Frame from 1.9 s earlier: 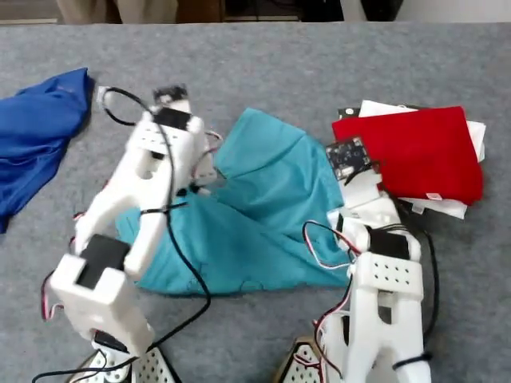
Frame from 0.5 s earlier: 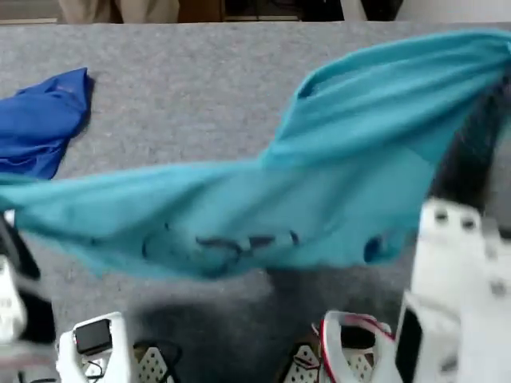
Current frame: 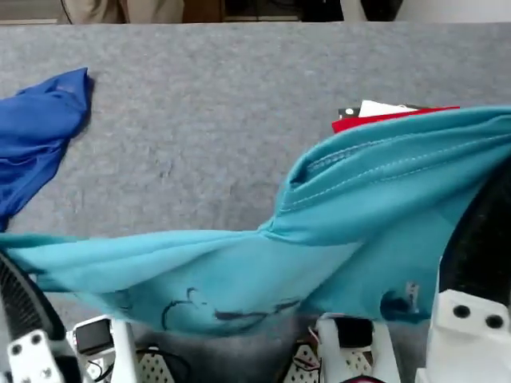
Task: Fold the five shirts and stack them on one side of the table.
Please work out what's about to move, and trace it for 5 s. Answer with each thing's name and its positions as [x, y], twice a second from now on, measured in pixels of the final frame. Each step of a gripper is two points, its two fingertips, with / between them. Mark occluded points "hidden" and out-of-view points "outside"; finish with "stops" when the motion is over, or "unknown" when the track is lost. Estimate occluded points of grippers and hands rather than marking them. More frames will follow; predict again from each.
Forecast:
teal T-shirt: [307, 243] [291, 219] [222, 166] [229, 161] [232, 166] [235, 175] [238, 184] [237, 193] [234, 199] stops
left gripper: [0, 243]/[0, 249] [6, 235]/[0, 238] [35, 130]/[24, 132] [64, 96]/[57, 99] [83, 104]/[76, 106] [99, 122]/[92, 125] [117, 146]/[111, 148] [129, 188]/[122, 190] [124, 216]/[117, 219] [125, 229]/[119, 231] [131, 234]/[122, 236]
right gripper: [509, 144]/[509, 148] [468, 61]/[481, 62] [307, 0]/[318, 0] [297, 10]/[306, 8] [303, 32]/[310, 29] [312, 56]/[319, 54] [318, 85]/[324, 82] [323, 141]/[329, 138] [328, 195]/[334, 192] [331, 221]/[337, 217] [335, 230]/[342, 225]

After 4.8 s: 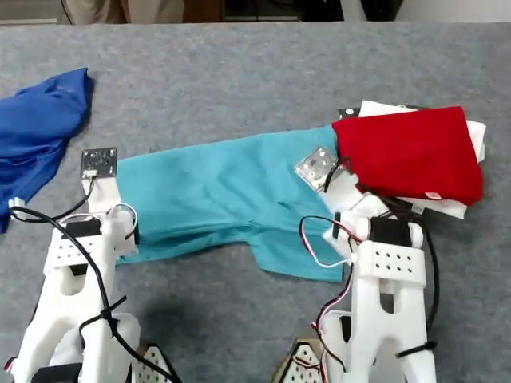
left gripper: [131, 233]/[125, 235] [131, 235]/[119, 238] [131, 236]/[114, 241] [131, 231]/[110, 237] [131, 199]/[112, 211] [125, 199]/[108, 211] [125, 201]/[108, 212] [125, 201]/[109, 212] [125, 201]/[109, 212] [125, 200]/[108, 211] [123, 194]/[106, 204]
right gripper: [335, 227]/[341, 223] [335, 234]/[343, 228] [335, 241]/[346, 233] [328, 242]/[340, 232] [291, 223]/[305, 214] [278, 207]/[292, 199] [279, 218]/[293, 209] [285, 227]/[297, 217] [292, 236]/[302, 224] [296, 230]/[305, 218] [291, 168]/[303, 158]

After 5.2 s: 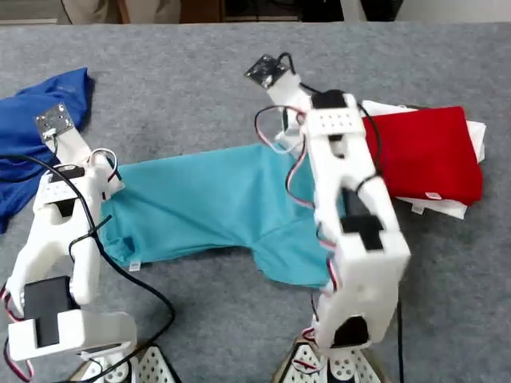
teal T-shirt: [228, 208] [227, 200] [226, 199] [226, 199] [226, 199] [226, 199] [226, 199] [226, 199] [226, 199] [225, 199] [221, 195]
left gripper: [122, 191]/[105, 202] [119, 177]/[104, 188] [119, 176]/[104, 186] [114, 193]/[99, 203] [109, 210]/[94, 220] [105, 227]/[89, 238] stops
right gripper: [289, 144]/[302, 134] [303, 129]/[315, 121] [300, 118]/[311, 110] [296, 170]/[304, 159] [292, 221]/[298, 207] [287, 273]/[291, 255] [289, 277]/[291, 260] [285, 275]/[287, 260] [281, 269]/[282, 259] [280, 256]/[280, 251] [273, 216]/[274, 211]

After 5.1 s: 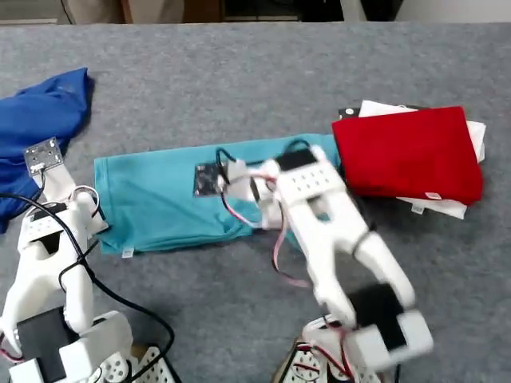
teal T-shirt: [220, 195] [215, 192] [210, 189] [207, 187] [206, 186] [205, 186] stops
left gripper: [105, 227]/[89, 238] [105, 227]/[89, 238] [105, 227]/[89, 238] [105, 227]/[89, 238] [105, 227]/[89, 238] [104, 222]/[86, 232] [102, 209]/[78, 219] [100, 196]/[70, 206] [115, 194]/[88, 205] [115, 198]/[94, 206] [110, 203]/[96, 208]
right gripper: [271, 207]/[272, 203] [277, 177]/[278, 172] [283, 146]/[284, 141] [284, 134]/[288, 127] [283, 134]/[291, 123] [291, 132]/[302, 120] [313, 126]/[328, 116] [335, 120]/[353, 112] [363, 121]/[382, 120] [396, 123]/[414, 125] [430, 125]/[448, 129]

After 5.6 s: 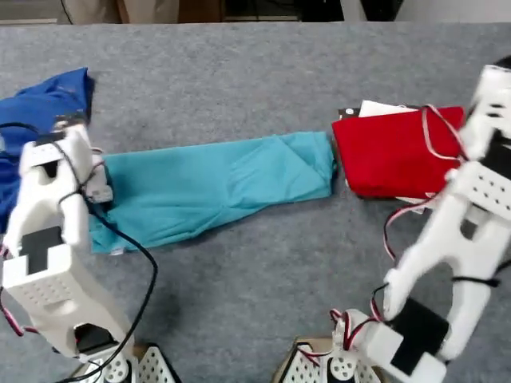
teal T-shirt: [200, 188] [207, 184] [214, 180] [228, 176] [236, 177] stops
left gripper: [105, 209]/[99, 211] [142, 186]/[136, 187] [179, 164]/[172, 163] [251, 158]/[244, 156] [292, 172]/[286, 168] [224, 129]/[205, 127] [167, 102]/[139, 102] [154, 138]/[132, 142] [141, 175]/[124, 182] [137, 188]/[123, 196] [139, 185]/[125, 193]
right gripper: [471, 128]/[489, 134] [482, 136]/[499, 144] [493, 145]/[509, 155] [493, 145]/[509, 155] [493, 145]/[509, 155] [405, 127]/[422, 126] [328, 113]/[347, 103] [301, 120]/[318, 110] [274, 127]/[289, 117] [247, 146]/[261, 137] [232, 170]/[244, 161]

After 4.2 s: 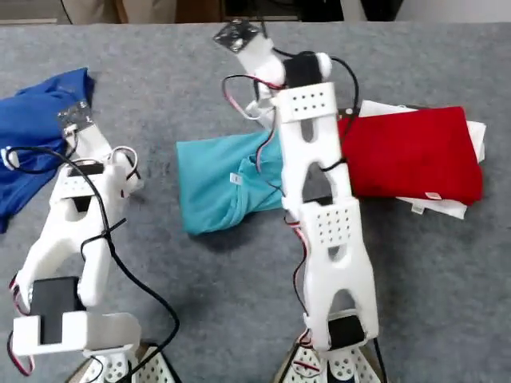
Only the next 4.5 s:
teal T-shirt: [234, 178] [234, 178] [234, 178] [234, 178] [234, 178] [235, 178] [240, 181] stops
left gripper: [136, 190]/[121, 198] [138, 186]/[124, 194] [139, 185]/[125, 193] [139, 185]/[125, 193] [139, 185]/[125, 193] [139, 185]/[125, 193] [139, 185]/[125, 193] [139, 185]/[125, 193] [172, 167]/[156, 173] [194, 160]/[177, 165]
right gripper: [263, 129]/[278, 120] [236, 158]/[250, 148] [244, 173]/[255, 164] [248, 170]/[260, 161] [241, 170]/[250, 164] [256, 174]/[262, 170] [288, 191]/[295, 186] [291, 201]/[304, 195] [286, 196]/[303, 189] [303, 204]/[320, 196]

